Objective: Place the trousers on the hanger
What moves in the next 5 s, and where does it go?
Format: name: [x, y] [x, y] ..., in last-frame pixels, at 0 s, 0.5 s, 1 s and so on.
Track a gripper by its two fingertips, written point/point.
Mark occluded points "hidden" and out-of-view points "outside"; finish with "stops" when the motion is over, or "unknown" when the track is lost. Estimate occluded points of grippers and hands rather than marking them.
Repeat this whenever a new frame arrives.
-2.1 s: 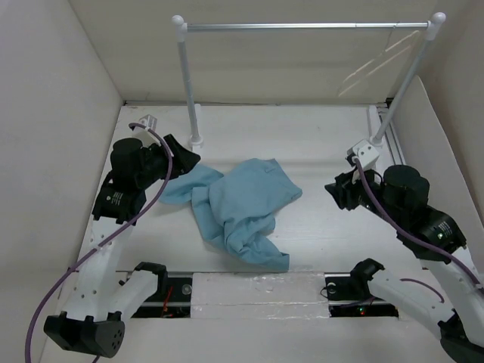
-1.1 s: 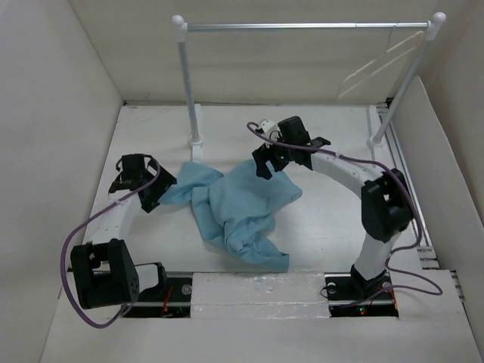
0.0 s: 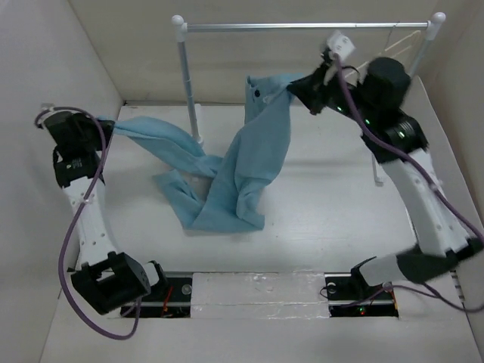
light blue trousers: [228, 168] [240, 185] [239, 185] [239, 185] [243, 185] [253, 189] [253, 191] [259, 195] [271, 203] stops
robot's left gripper: [113, 124]/[114, 121] [114, 151]/[119, 141] [203, 172]/[220, 164] [236, 216]/[259, 211] [253, 214]/[255, 213] [286, 245]/[293, 245] [275, 222]/[298, 225] [215, 189]/[235, 183] [195, 182]/[213, 172] [143, 190]/[152, 171] [119, 189]/[124, 170]
robot's right gripper: [287, 85]/[287, 85] [331, 203]/[349, 199] [320, 193]/[332, 190] [304, 191]/[313, 188] [321, 150]/[321, 150] [317, 163]/[335, 163] [358, 205]/[378, 217] [374, 212]/[374, 212] [394, 196]/[407, 205] [300, 196]/[307, 192] [285, 215]/[289, 210]

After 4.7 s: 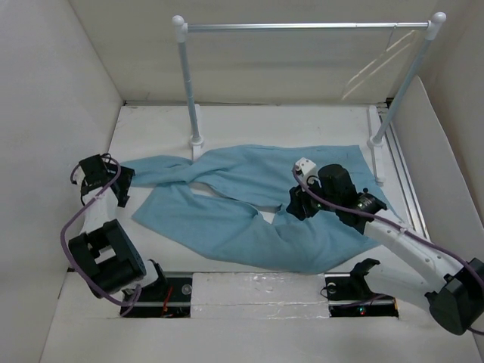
light blue trousers: [271, 203] [271, 203] [270, 203] [267, 203] [262, 201] stops
robot's left gripper: [128, 195]/[134, 175] [120, 188]/[124, 172] [115, 170]/[116, 168] [100, 161]/[101, 158] [103, 129]/[104, 126] [122, 160]/[132, 148] [138, 220]/[145, 205] [130, 181]/[135, 167] [130, 162]/[132, 159] [117, 188]/[118, 186] [150, 155]/[160, 145]
robot's right gripper: [286, 209]/[293, 203] [283, 211]/[287, 207] [284, 211]/[288, 206] [277, 208]/[281, 202] [280, 199]/[285, 193] [271, 206]/[272, 203] [272, 209]/[273, 208] [277, 218]/[279, 214] [275, 220]/[278, 216] [284, 203]/[288, 199] [304, 181]/[317, 177]

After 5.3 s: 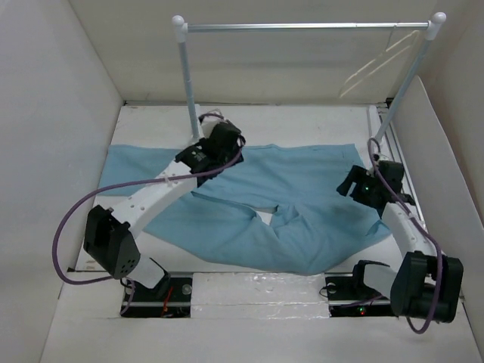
robot's left gripper: [223, 158]/[236, 153] [240, 191]/[253, 191] [231, 184]/[245, 184] [224, 182]/[243, 183] [182, 176]/[195, 171] [135, 217]/[141, 204] [131, 230]/[137, 217] [141, 218]/[142, 215] [119, 191]/[120, 189] [115, 193]/[116, 191] [131, 177]/[133, 175]
robot's right gripper: [338, 188]/[353, 195] [395, 211]/[411, 228] [398, 227]/[398, 227] [400, 221]/[415, 238] [363, 180]/[363, 180] [300, 209]/[302, 208] [301, 206]/[305, 204] [299, 206]/[303, 203] [301, 211]/[312, 203] [303, 209]/[317, 204] [373, 201]/[385, 210]

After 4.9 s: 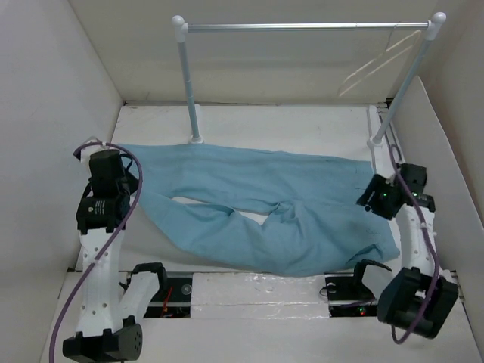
light blue trousers: [264, 206] [264, 206] [264, 205] [259, 198] [258, 196] [259, 196] [267, 197] [265, 195] [259, 190] [259, 190] [261, 185]
robot's left gripper: [127, 179]/[130, 178] [145, 173]/[148, 171] [146, 171]/[148, 170] [146, 179]/[148, 177] [155, 177]/[157, 176] [147, 178]/[150, 177] [129, 161]/[131, 160] [111, 185]/[114, 182] [105, 188]/[108, 186] [125, 177]/[127, 175] [122, 153]/[124, 151]
robot's right gripper: [357, 202]/[371, 210] [398, 223]/[409, 235] [381, 231]/[387, 237] [373, 198]/[382, 205] [392, 205]/[404, 220] [381, 212]/[384, 218] [413, 225]/[413, 225] [424, 209]/[424, 209] [400, 171]/[400, 171] [384, 162]/[384, 162] [381, 158]/[381, 158]

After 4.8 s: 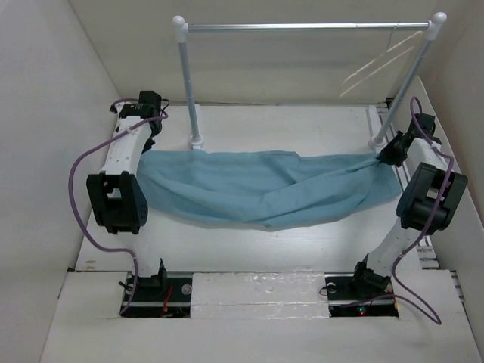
robot's left gripper: [131, 158]/[133, 156] [120, 153]/[122, 151] [112, 146]/[128, 135] [103, 170]/[112, 161] [125, 186]/[133, 178] [129, 183]/[135, 176] [128, 180]/[129, 179] [118, 178]/[124, 171] [128, 181]/[132, 176] [129, 180]/[131, 179] [117, 178]/[119, 177]
robot's right gripper: [380, 159]/[380, 159] [382, 159]/[382, 159] [381, 155]/[384, 159] [389, 156]/[391, 159] [332, 173]/[336, 174] [318, 196]/[322, 196] [318, 201]/[322, 201] [317, 202]/[321, 201] [312, 204]/[317, 203] stops

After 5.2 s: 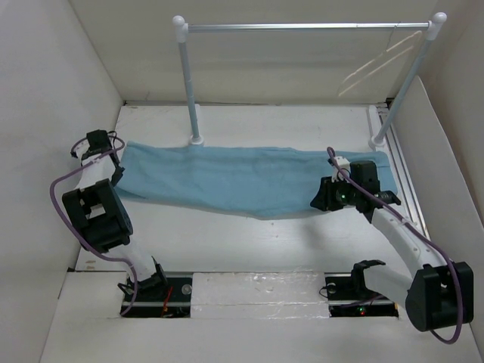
light blue trousers: [257, 180] [256, 181] [256, 181] [256, 181] [256, 179] [258, 187] [252, 200] [251, 202] [251, 202] [250, 198] [263, 202]
robot's left gripper: [112, 186]/[113, 184] [100, 203]/[114, 186] [125, 218]/[140, 199] [125, 202]/[134, 189] [128, 188]/[130, 186] [121, 193]/[122, 191] [106, 202]/[112, 195] [145, 166]/[161, 153] [223, 191]/[226, 190] [228, 211]/[230, 211] [278, 230]/[281, 230]
robot's right gripper: [310, 203]/[314, 203] [308, 204]/[315, 202] [317, 196]/[331, 198] [343, 199]/[354, 210] [365, 190]/[372, 202] [380, 203]/[380, 203] [380, 218]/[388, 230] [387, 216]/[396, 235] [389, 218]/[390, 224] [394, 159]/[394, 159] [407, 153]/[407, 153]

